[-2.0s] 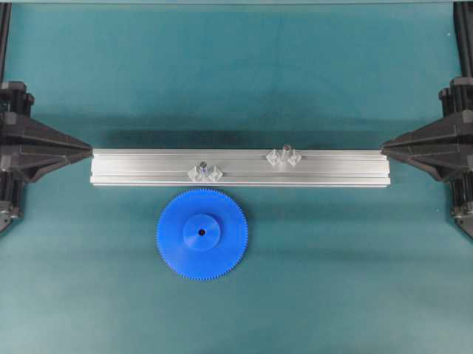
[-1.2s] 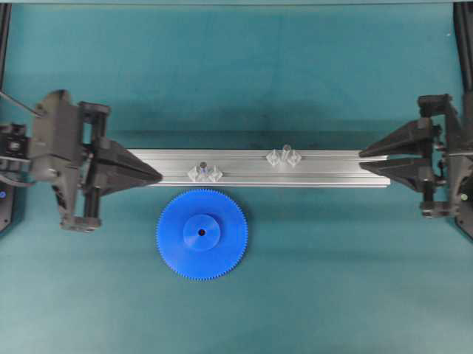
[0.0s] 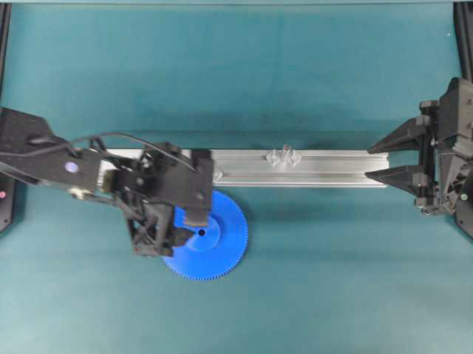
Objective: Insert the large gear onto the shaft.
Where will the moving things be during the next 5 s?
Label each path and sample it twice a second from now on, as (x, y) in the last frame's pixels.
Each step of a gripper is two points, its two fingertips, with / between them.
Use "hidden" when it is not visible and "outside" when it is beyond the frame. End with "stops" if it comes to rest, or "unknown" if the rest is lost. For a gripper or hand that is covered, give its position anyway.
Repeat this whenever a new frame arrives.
large blue gear: (202, 234) (202, 234) (202, 234) (202, 234) (202, 234) (202, 234) (203, 235) (220, 236) (229, 232) (256, 181) (278, 163)
left gripper: (203, 196)/(195, 234) (206, 212)/(200, 246) (206, 213)/(200, 248) (206, 215)/(200, 250) (206, 216)/(200, 250) (205, 217)/(200, 249) (206, 218)/(201, 249) (224, 219)/(217, 250) (235, 215)/(225, 246) (260, 162)/(252, 194) (285, 144)/(275, 175)
right gripper: (367, 150)/(365, 174) (375, 153)/(372, 176) (380, 153)/(378, 177) (386, 153)/(384, 177) stops

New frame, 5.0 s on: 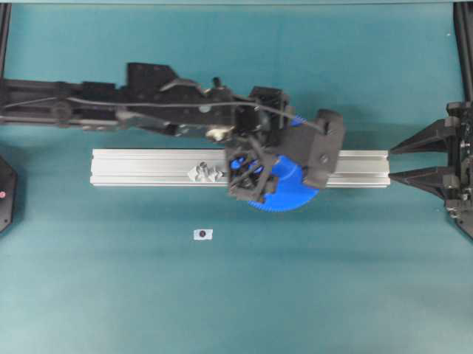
large blue gear: (279, 163) (289, 159) (292, 156) (294, 153) (295, 151) (295, 151) (292, 148) stops
left gripper: (285, 143)/(276, 175) (295, 138)/(286, 170) (297, 135)/(289, 167) (300, 133)/(291, 164) (300, 131)/(292, 163) (300, 131)/(293, 162) (297, 128)/(289, 160) (293, 126)/(285, 158) stops

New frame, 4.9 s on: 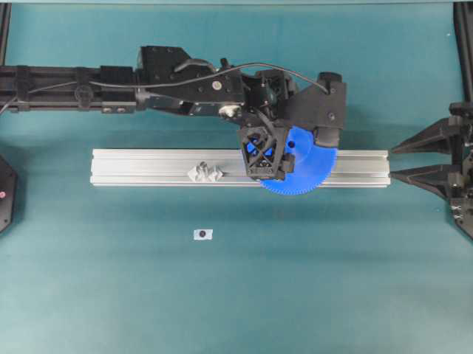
left gripper: (293, 128)/(288, 159) (292, 128)/(288, 159) (292, 128)/(287, 159) (290, 127)/(285, 159) (289, 127)/(283, 159) (292, 126)/(285, 161) (293, 123)/(286, 162) (291, 122)/(284, 162) (289, 121)/(282, 162) (265, 113)/(259, 156) (234, 125)/(228, 170)
right gripper: (389, 150)/(389, 175) (390, 150)/(389, 174) (390, 150)/(389, 174) (390, 150)/(389, 174) (390, 150)/(389, 174) (390, 151)/(389, 175) (391, 152)/(391, 176) (394, 151)/(393, 176) (397, 151)/(396, 176) (402, 153)/(402, 177) (404, 153)/(403, 177)

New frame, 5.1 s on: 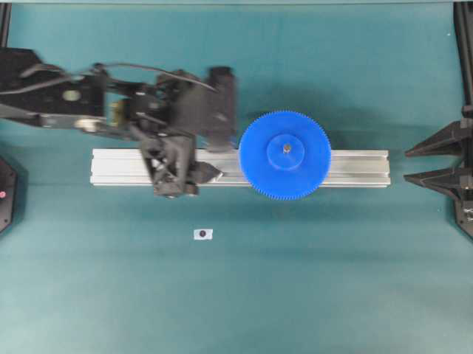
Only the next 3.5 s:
left gripper: (228, 128)/(222, 174) (177, 129)/(180, 173) (161, 132)/(163, 176) (149, 136)/(150, 180) (144, 142)/(144, 185) (142, 145)/(141, 188) (141, 146)/(141, 190) (140, 148)/(140, 192)
right gripper: (404, 153)/(404, 177) (405, 147)/(403, 171) stops

